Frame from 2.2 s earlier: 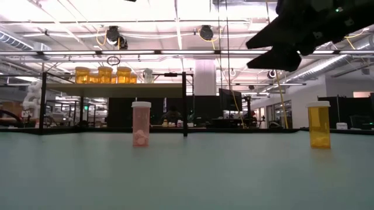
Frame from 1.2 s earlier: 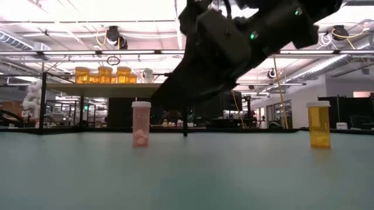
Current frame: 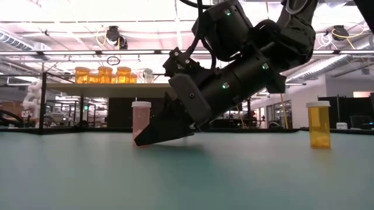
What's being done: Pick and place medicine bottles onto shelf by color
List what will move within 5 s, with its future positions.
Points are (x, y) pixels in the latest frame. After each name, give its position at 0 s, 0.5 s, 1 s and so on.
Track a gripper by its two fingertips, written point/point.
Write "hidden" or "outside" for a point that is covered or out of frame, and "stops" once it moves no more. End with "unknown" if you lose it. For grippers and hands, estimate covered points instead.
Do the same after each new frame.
pink medicine bottle: (141, 124) (141, 124) (141, 124) (141, 124) (141, 124) (141, 124) (144, 124) (148, 124) (161, 84) (180, 70) (190, 78)
robot's left gripper: outside outside outside outside outside outside outside outside outside (150, 21)/(148, 1) (169, 42)/(168, 21)
robot's right gripper: (141, 144)/(150, 144) (135, 144)/(142, 144) (131, 151)/(138, 150) (132, 154)/(138, 152) (155, 163)/(159, 160) (155, 161)/(159, 159) (156, 160)/(158, 158) (152, 146)/(154, 145) (162, 100)/(164, 102) (188, 81)/(188, 84) (201, 92)/(200, 95)

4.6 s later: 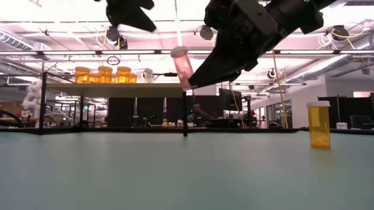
pink medicine bottle: (183, 69) (191, 80) (192, 85) (193, 86) (193, 83) (190, 80) (186, 77) (185, 71) (180, 50) (178, 43) (177, 36)
robot's left gripper: (155, 29)/(153, 9) (172, 47)/(171, 25) (193, 58)/(193, 40) (190, 64)/(187, 55) (190, 72)/(187, 62) (188, 73)/(187, 63) (184, 74)/(182, 69) (187, 68)/(186, 63) (187, 39)/(186, 33) (179, 23)/(180, 20) (177, 33)/(178, 32)
robot's right gripper: (191, 82)/(192, 85) (202, 93)/(202, 96) (205, 95)/(204, 98) (207, 96)/(206, 99) (209, 93)/(208, 96) (205, 88)/(204, 92) (202, 85)/(201, 89) (202, 81)/(201, 86) (247, 67)/(241, 70) (260, 79)/(256, 79) (258, 81)/(257, 78)

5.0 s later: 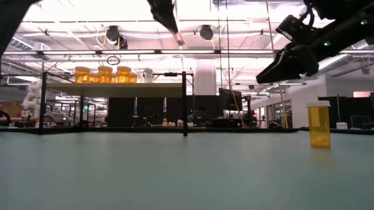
pink medicine bottle: (177, 36) (172, 53) (167, 71) (167, 74) (168, 77) (168, 80) stops
robot's left gripper: (177, 33)/(178, 32) (172, 56)/(173, 56) (168, 68)/(168, 68) (168, 78)/(168, 78) (168, 79)/(168, 79) (168, 79)/(168, 79) (168, 67)/(168, 68) (170, 26)/(170, 25) (179, 53)/(174, 56) (152, 100)/(149, 106) (162, 72)/(171, 64)
robot's right gripper: (258, 81)/(257, 78) (254, 81)/(255, 78) (254, 81)/(255, 78) (255, 82)/(256, 80) (255, 83)/(256, 80) (255, 83)/(256, 80) (255, 83)/(256, 80) (278, 79)/(273, 86) (310, 66)/(295, 75) (312, 57)/(289, 67) (324, 65)/(297, 78)

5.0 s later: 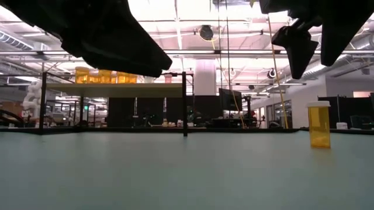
amber medicine bottle with white cap: (319, 125) (319, 125) (319, 125) (319, 125) (318, 125) (317, 124) (313, 122) (282, 106) (234, 74) (190, 45) (181, 34)
robot's left gripper: (162, 72)/(171, 64) (158, 66)/(169, 54) (164, 70)/(177, 61) (165, 70)/(176, 61) (164, 69)/(175, 60) (163, 69)/(175, 59) (163, 69)/(175, 59) (153, 59)/(164, 45) (139, 73)/(150, 63) (120, 63)/(128, 58) (101, 79)/(107, 71)
robot's right gripper: (324, 65)/(297, 78) (327, 93)/(307, 99) (314, 90)/(302, 100) (313, 96)/(307, 103) (320, 108)/(315, 113) (318, 108)/(313, 112) (315, 108)/(311, 111) (288, 92)/(284, 97) (230, 52)/(228, 58) (193, 37)/(194, 40) (188, 29)/(189, 32)

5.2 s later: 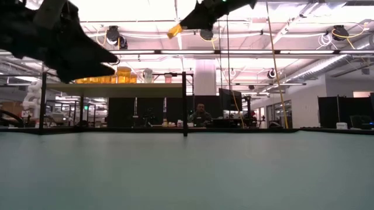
amber medicine bottle with white cap: (177, 29) (174, 46) (172, 62) (170, 70) (168, 75) (169, 77) (174, 79) (176, 80) (176, 80) (173, 80) (167, 79)
robot's left gripper: (115, 72)/(117, 61) (121, 70)/(122, 59) (121, 71)/(121, 61) (122, 70)/(123, 60) (126, 70)/(127, 60) (126, 70)/(127, 60) (126, 70)/(127, 60) (124, 69)/(124, 58) (121, 66)/(119, 54) (120, 65)/(117, 52) (119, 65)/(116, 52)
robot's right gripper: (182, 24)/(183, 27) (169, 48)/(170, 50) (174, 56)/(175, 57) (170, 62)/(172, 63) (171, 69)/(173, 70) (170, 70)/(172, 70) (166, 67)/(168, 68) (173, 68)/(174, 68) (171, 76)/(175, 71) (171, 77)/(178, 75) (169, 78)/(175, 78)

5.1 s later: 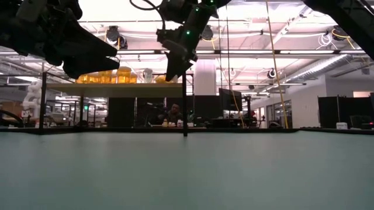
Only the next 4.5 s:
amber medicine bottle with white cap: (166, 79) (166, 103) (167, 127) (167, 132) (167, 132) (167, 132) (167, 132) (165, 132) (164, 107) (176, 60)
robot's left gripper: (119, 65)/(116, 52) (119, 65)/(116, 52) (117, 66)/(113, 55) (118, 73)/(115, 65) (118, 75)/(117, 66) (118, 75)/(117, 65) (118, 75)/(117, 65) (118, 74)/(117, 65) (118, 75)/(118, 66) (121, 69)/(122, 60)
robot's right gripper: (170, 80)/(176, 80) (170, 83)/(174, 82) (180, 76)/(179, 77) (166, 108)/(163, 105) (173, 125)/(162, 116) (177, 138)/(162, 128) (175, 137)/(164, 130) (171, 136)/(164, 131) (164, 110)/(159, 106) (172, 57)/(170, 59)

